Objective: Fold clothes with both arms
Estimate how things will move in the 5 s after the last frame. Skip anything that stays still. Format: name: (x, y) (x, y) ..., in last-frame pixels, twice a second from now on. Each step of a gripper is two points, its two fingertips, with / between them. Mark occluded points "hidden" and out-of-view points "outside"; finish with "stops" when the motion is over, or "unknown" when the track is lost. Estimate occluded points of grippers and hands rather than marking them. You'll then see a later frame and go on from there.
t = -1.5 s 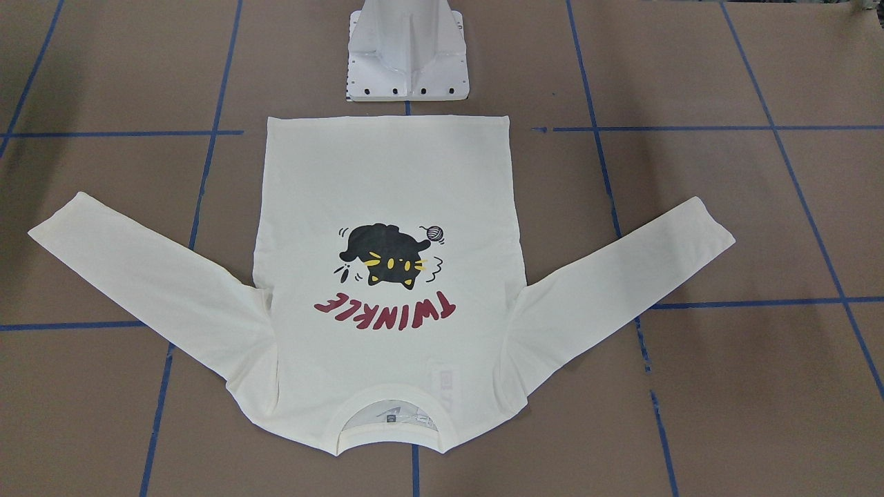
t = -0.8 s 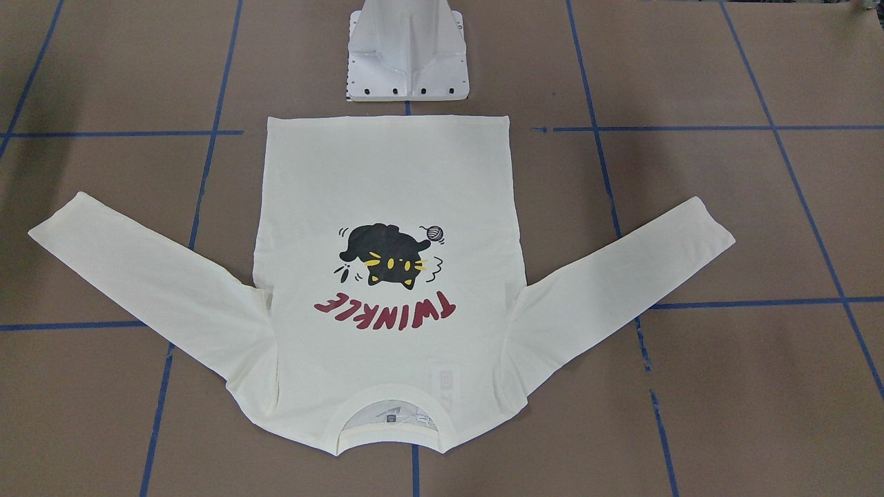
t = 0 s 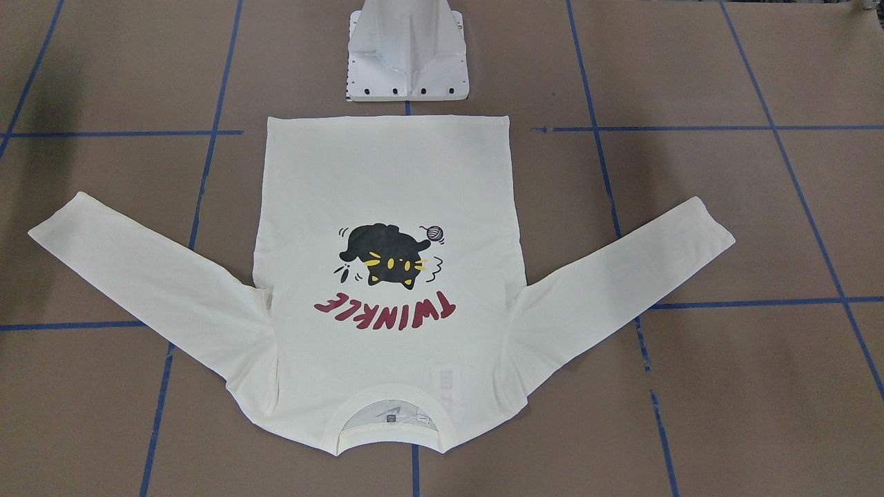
robot's right gripper: outside (28, 191)/outside (73, 208)/(24, 214) (90, 219)/(43, 223) (87, 214)/(41, 217) (86, 212)/(40, 216) (83, 214)/(38, 217) (79, 216)/(46, 218) (74, 219)/(52, 220) (59, 221)/(58, 221) (88, 233)/(87, 233)

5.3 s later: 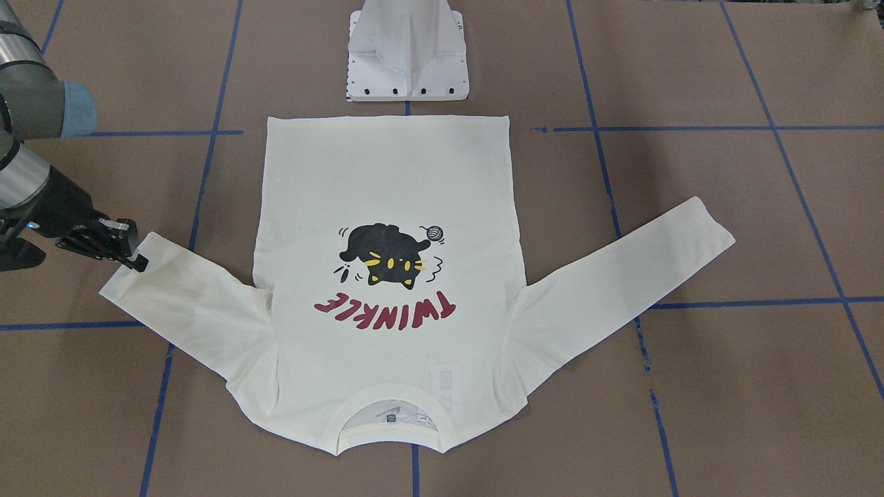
white long-sleeve shirt with cat print: (401, 284) (411, 284) (419, 283) stops
robot's left gripper: outside outside outside outside outside outside outside outside (872, 238)/(825, 236) (779, 212)/(744, 223) (732, 210)/(699, 223)
robot's right gripper: (143, 267)/(142, 267) (251, 321)/(250, 321) (424, 339)/(422, 339) (485, 315)/(484, 315) (507, 298)/(506, 298) (514, 294)/(513, 295) (552, 277)/(537, 282) (576, 257)/(524, 273) (495, 257)/(435, 263) (298, 242)/(234, 248) (170, 229)/(104, 238)

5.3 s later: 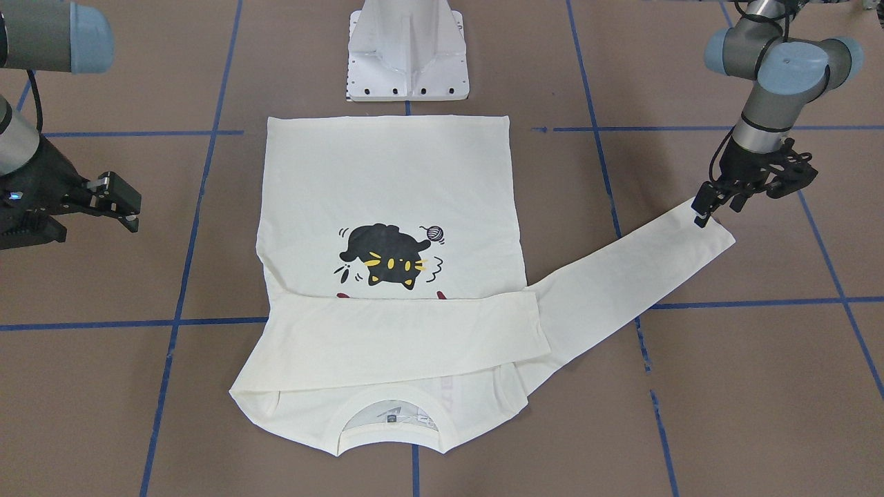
white long-sleeve shirt with cat print: (420, 283) (420, 283) (420, 283) (420, 283) (420, 283) (420, 283) (419, 283) (417, 284) (414, 285) (406, 286) (396, 284)
robot's left gripper: (733, 212)/(699, 225) (732, 217)/(700, 230) (729, 219)/(700, 230) (722, 222)/(702, 230) (717, 224)/(704, 229) (713, 224)/(703, 229) (706, 227)/(704, 227) (690, 218)/(689, 218) (661, 234)/(660, 234) (584, 265)/(583, 265) (419, 266)/(417, 266)
robot's right gripper: (135, 227)/(68, 237) (129, 227)/(62, 237) (128, 227)/(61, 237) (128, 228)/(61, 237) (127, 228)/(60, 237) (127, 228)/(60, 237) (126, 228)/(59, 237) (109, 230)/(41, 237) (54, 222)/outside (1, 208)/outside outside

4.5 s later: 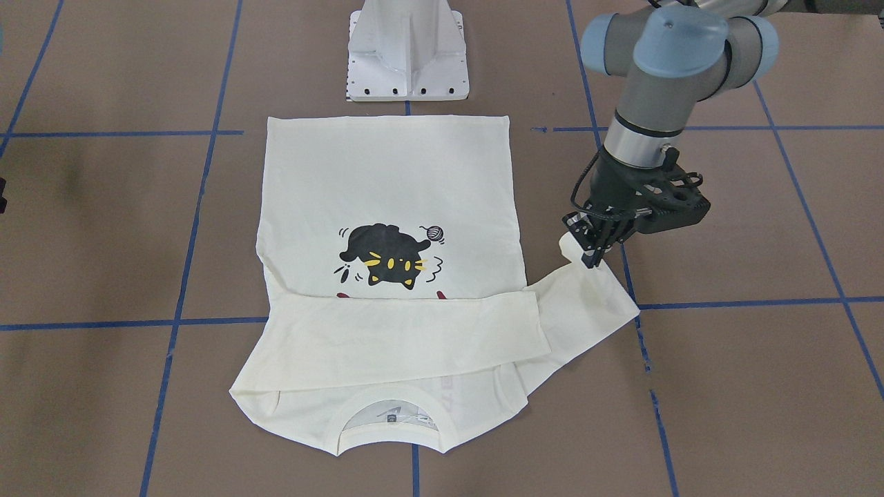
robot's left gripper: (587, 265)/(586, 265) (425, 266)/(423, 266) (321, 279)/(320, 279) (280, 288)/(276, 288) (260, 259)/(211, 261) (320, 250)/(263, 247) (455, 211)/(404, 201) (539, 167)/(489, 152) (543, 159)/(494, 144) stops
robot's right gripper: (2, 208)/outside outside outside outside outside (28, 224)/outside (157, 210)/(106, 209) (272, 158)/(230, 156) (292, 138)/(251, 136) (293, 136)/(255, 133) (283, 136)/(273, 136)

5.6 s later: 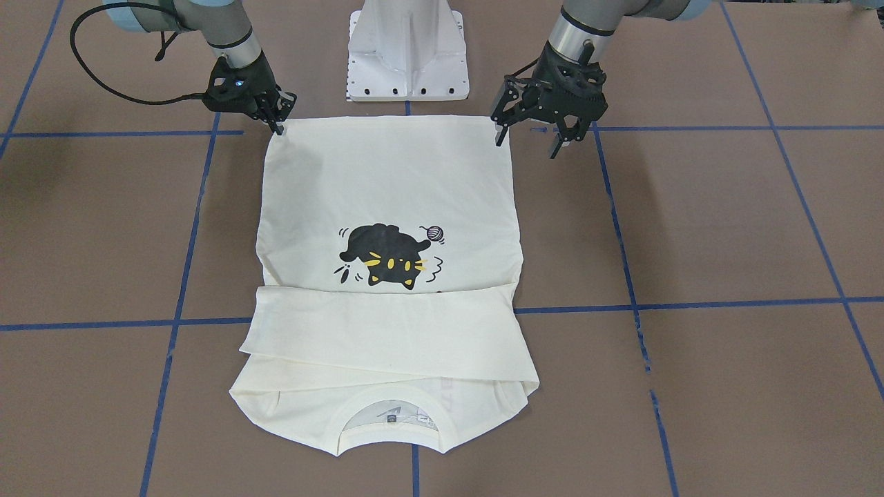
robot's left gripper: (548, 156)/(499, 144) (526, 126)/(485, 128) (518, 123)/(480, 128) (522, 128)/(486, 134) (519, 129)/(491, 133) (516, 123)/(491, 128) (514, 123)/(492, 126) (508, 124)/(493, 126) (506, 125)/(497, 126) (504, 126)/(503, 126) (514, 111)/(513, 111)
robot's right gripper: (280, 134)/(280, 134) (288, 124)/(287, 124) stops

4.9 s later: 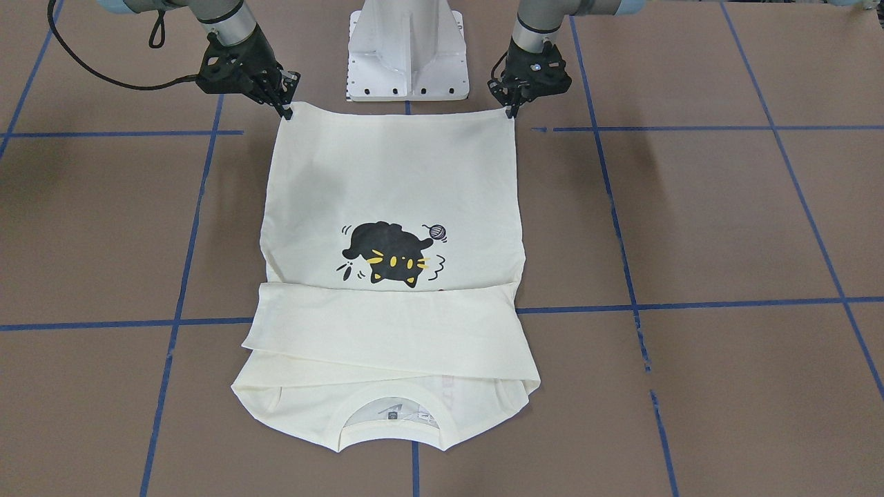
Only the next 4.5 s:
white long-sleeve shirt with cat print: (392, 279) (398, 246) (399, 221) (397, 199) (395, 181) (397, 203) (398, 224) (397, 237) stops
robot's left gripper: (511, 116)/(510, 116) (512, 83)/(511, 83) (501, 17)/(500, 17) outside (517, 34)/(516, 33) (534, 80)/(532, 80) (542, 138)/(541, 138) (555, 214)/(554, 214) (556, 258)/(555, 258) (545, 259)/(544, 260)
robot's right gripper: (289, 118)/(288, 119) (284, 96)/(282, 96) (264, 21)/(263, 21) (261, 18)/(260, 19) (268, 72)/(268, 72) (243, 132)/(243, 132) (244, 179)/(243, 179) (256, 233)/(255, 233) (254, 275)/(253, 275) (258, 279)/(257, 279)

